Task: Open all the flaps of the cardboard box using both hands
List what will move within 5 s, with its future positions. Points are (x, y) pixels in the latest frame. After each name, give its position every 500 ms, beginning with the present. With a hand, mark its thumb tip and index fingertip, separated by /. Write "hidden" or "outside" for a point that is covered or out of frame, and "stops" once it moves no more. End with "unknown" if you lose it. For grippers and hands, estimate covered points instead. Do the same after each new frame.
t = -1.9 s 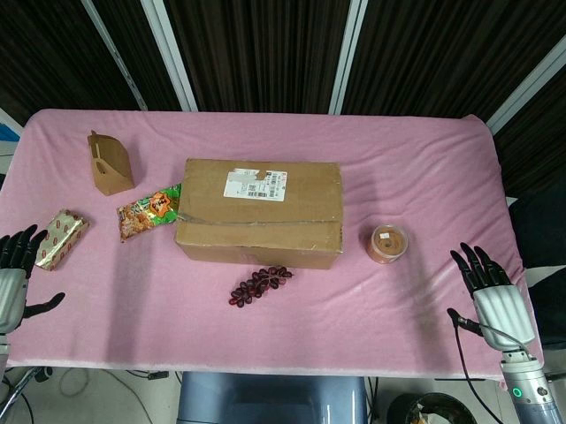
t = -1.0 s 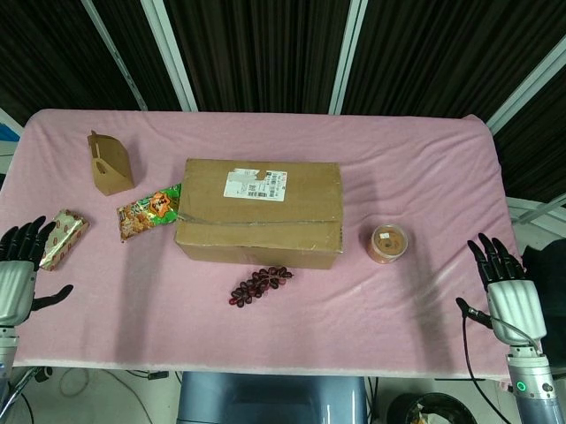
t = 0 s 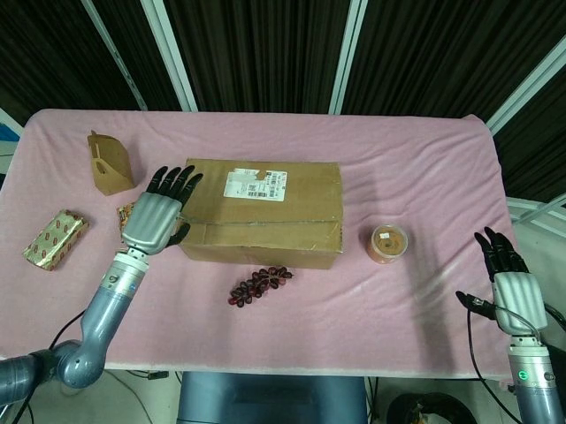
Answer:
left robot hand: (187, 224)/(202, 175) (204, 217)/(222, 166) (214, 185)/(233, 135) (216, 140)/(235, 90) (201, 118)/(215, 63) (143, 153)/(142, 93) (65, 238)/(43, 177) (57, 264)/(33, 207) stops
right robot hand: (457, 292)/(475, 233) (457, 292)/(477, 233) (459, 291)/(480, 231) (460, 290)/(483, 231) (458, 292)/(481, 232) (453, 290)/(472, 231) (427, 273)/(439, 211) (370, 213)/(357, 172) (324, 181)/(308, 159) stops

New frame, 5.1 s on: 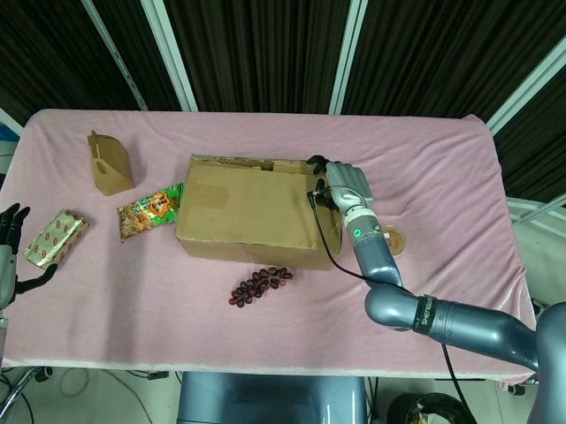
large cardboard box: (260, 211) (260, 213) (256, 216) (250, 220) (242, 222) (240, 223) (239, 238) stops
left robot hand: (56, 264)/(28, 208) (56, 264)/(28, 208) (56, 264)/(28, 208) (58, 263)/(30, 207) (58, 264)/(32, 208) (58, 264)/(32, 208) (56, 261)/(29, 205) (60, 257)/(39, 199) (111, 244)/(122, 186) (186, 228)/(226, 190) (239, 246)/(276, 224)
right robot hand: (321, 179)/(307, 163) (321, 179)/(309, 163) (313, 178)/(303, 158) (302, 181)/(293, 153) (292, 192)/(278, 163) (289, 210)/(271, 178) (288, 248)/(265, 217) (307, 256)/(291, 215) (437, 238)/(449, 183) (484, 251)/(503, 202) (489, 248)/(514, 201)

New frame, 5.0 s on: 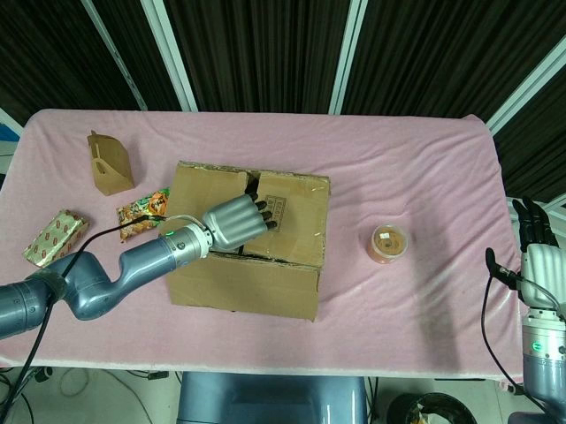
left robot hand: (239, 246)/(276, 224) (237, 247)/(262, 233) (233, 249)/(255, 239) (216, 246)/(240, 231) (180, 240)/(209, 217) (124, 239)/(151, 215) (80, 246)/(95, 210) (62, 259)/(56, 193) (46, 269)/(20, 210) stops
right robot hand: (489, 248)/(514, 201) (488, 249)/(513, 201) (486, 249)/(510, 202) (487, 248)/(511, 201) (484, 249)/(508, 201) (483, 250)/(506, 203) (478, 249)/(499, 201) (469, 246)/(483, 195) (388, 247)/(374, 191) (290, 247)/(263, 217) (252, 243)/(235, 225)

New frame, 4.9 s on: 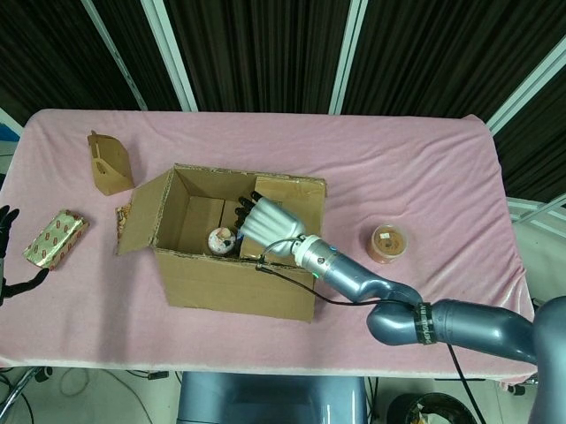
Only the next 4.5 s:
left robot hand: (48, 269)/(19, 210) (48, 269)/(19, 209) (50, 269)/(20, 210) (51, 269)/(24, 210) (53, 271)/(26, 212) (54, 272)/(27, 213) (55, 272)/(28, 213) stops
right robot hand: (254, 243)/(236, 224) (245, 244)/(228, 227) (249, 241)/(232, 222) (258, 235)/(239, 210) (279, 230)/(262, 196) (307, 219)/(290, 184) (333, 216)/(315, 178) (358, 225)/(338, 183) (391, 236)/(372, 189) (412, 242)/(395, 195)

